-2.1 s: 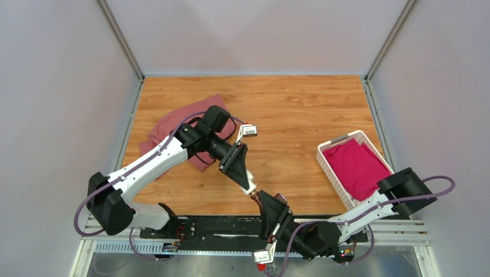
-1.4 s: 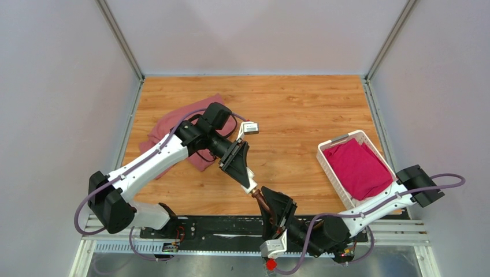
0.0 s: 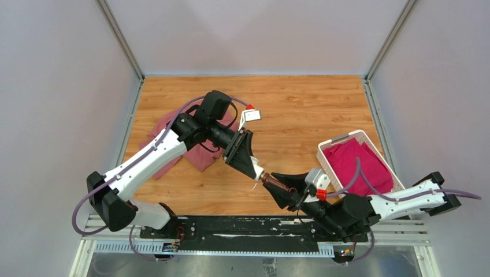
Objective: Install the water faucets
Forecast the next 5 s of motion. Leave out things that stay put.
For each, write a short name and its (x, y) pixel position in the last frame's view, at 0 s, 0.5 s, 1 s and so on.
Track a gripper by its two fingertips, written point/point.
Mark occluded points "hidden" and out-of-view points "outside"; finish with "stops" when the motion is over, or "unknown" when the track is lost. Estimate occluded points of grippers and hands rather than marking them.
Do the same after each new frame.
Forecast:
white plastic elbow fitting: (256, 168) (260, 161) (257, 157) (252, 153) (246, 155) (246, 161) (247, 160) (247, 156) (248, 157) (248, 161) (248, 167)
brown faucet: (277, 184) (282, 174) (281, 168) (277, 164) (271, 163) (270, 164) (271, 163) (271, 158) (271, 155) (271, 157) (271, 162)
robot's left gripper: (257, 175)/(256, 176) (263, 165)/(263, 169) (261, 159)/(262, 166) (255, 150)/(258, 159) (249, 154)/(252, 163) (248, 161)/(252, 168) (249, 159)/(253, 166) (248, 157)/(252, 162) (249, 158)/(252, 164) (251, 163)/(253, 168) (249, 170)/(251, 175)
robot's right gripper: (264, 180)/(271, 172) (270, 173)/(276, 167) (269, 168)/(274, 164) (264, 159)/(267, 160) (259, 162)/(260, 166) (258, 156)/(260, 164) (259, 154)/(261, 163) (261, 157)/(264, 166) (262, 152)/(266, 160) (262, 147)/(265, 153) (260, 147)/(265, 152)

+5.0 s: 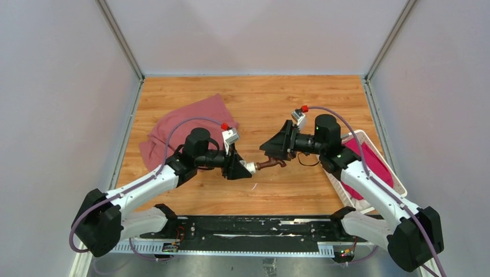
brown faucet: (271, 162) (269, 164) (269, 169) (270, 165) (270, 154) (270, 151) (269, 152) (270, 156) (270, 162) stops
robot's left gripper: (250, 169)/(252, 174) (247, 170)/(249, 177) (246, 169)/(248, 175) (247, 164)/(250, 170) (250, 159)/(253, 165) (250, 158)/(253, 164) (249, 161)/(252, 167) (250, 166)/(252, 172) (248, 171)/(250, 177) (248, 169)/(250, 175) (248, 163)/(251, 169)
robot's right gripper: (260, 147)/(265, 153) (260, 149)/(266, 152) (261, 161)/(267, 165) (266, 164)/(270, 167) (266, 164)/(270, 167) (268, 163)/(271, 166) (263, 154)/(268, 157) (260, 147)/(265, 150) (256, 144)/(262, 148) (258, 157)/(264, 161) (263, 163)/(268, 165)

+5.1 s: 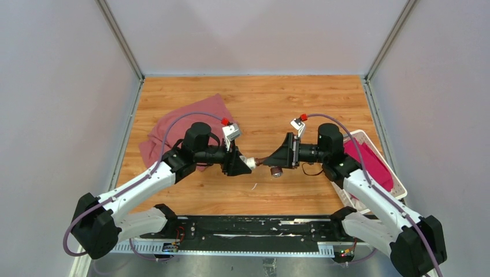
brown faucet: (272, 165) (273, 164) (270, 152) (270, 152) (270, 153) (271, 160) (272, 162) (271, 165) (272, 163) (271, 156) (270, 156)
robot's right gripper: (263, 163)/(268, 165) (265, 162)/(271, 163) (266, 167)/(271, 170) (266, 161)/(270, 163) (260, 153)/(266, 156) (257, 147)/(263, 150) (256, 154)/(263, 157) (262, 161)/(268, 163) (265, 164)/(270, 166) (264, 170)/(269, 173) (264, 165)/(269, 168)

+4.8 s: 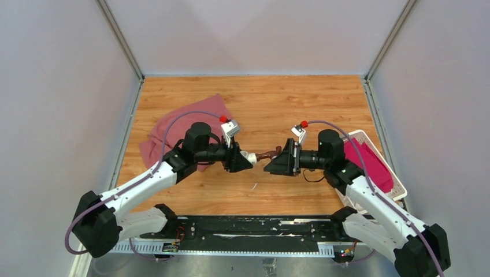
white plastic elbow fitting: (249, 157) (249, 159) (249, 162) (249, 164) (250, 163) (251, 154) (252, 149) (251, 143) (253, 138) (251, 134) (249, 131)
brown faucet: (270, 154) (269, 159) (269, 164) (268, 170) (268, 171) (269, 167) (270, 163) (270, 159) (273, 153) (271, 151) (269, 150)
robot's left gripper: (249, 159)/(253, 165) (250, 163)/(253, 169) (250, 166)/(252, 172) (249, 166)/(252, 172) (249, 166)/(252, 172) (252, 158)/(254, 163) (253, 154)/(255, 158) (253, 149)/(255, 151) (255, 144)/(257, 144) (255, 142)/(256, 141) (254, 139)/(255, 139)
robot's right gripper: (264, 169)/(270, 172) (261, 158)/(267, 161) (255, 152)/(262, 154) (254, 156)/(261, 159) (259, 157)/(267, 159) (262, 162)/(268, 163) (262, 154)/(265, 155) (270, 159)/(275, 155) (270, 154)/(275, 150) (269, 149)/(271, 147) (266, 147)/(267, 147)

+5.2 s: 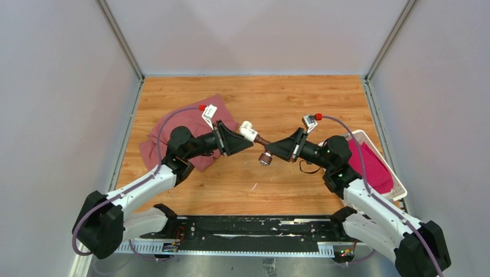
white plastic elbow fitting: (248, 131) (253, 129) (260, 138) (263, 144) (260, 144) (259, 139) (255, 140) (255, 140) (257, 139) (262, 133) (268, 125)
brown faucet: (268, 149) (273, 148) (283, 153) (286, 157) (282, 157) (279, 152) (277, 153) (277, 154) (277, 155) (279, 149) (280, 139)
robot's left gripper: (252, 141)/(253, 143) (251, 149)/(251, 154) (246, 140)/(250, 143) (249, 147)/(256, 137) (252, 147)/(258, 132) (253, 148)/(259, 133) (256, 141)/(258, 130) (256, 139)/(258, 131) (253, 139)/(256, 126) (230, 129)/(240, 118) (212, 137)/(227, 130)
robot's right gripper: (265, 146)/(266, 148) (270, 146)/(271, 147) (278, 152)/(281, 150) (286, 156)/(289, 152) (278, 155)/(282, 150) (275, 152)/(279, 147) (273, 152)/(277, 147) (273, 153)/(277, 148) (269, 156)/(273, 152) (281, 145)/(286, 144) (281, 133)/(285, 133)

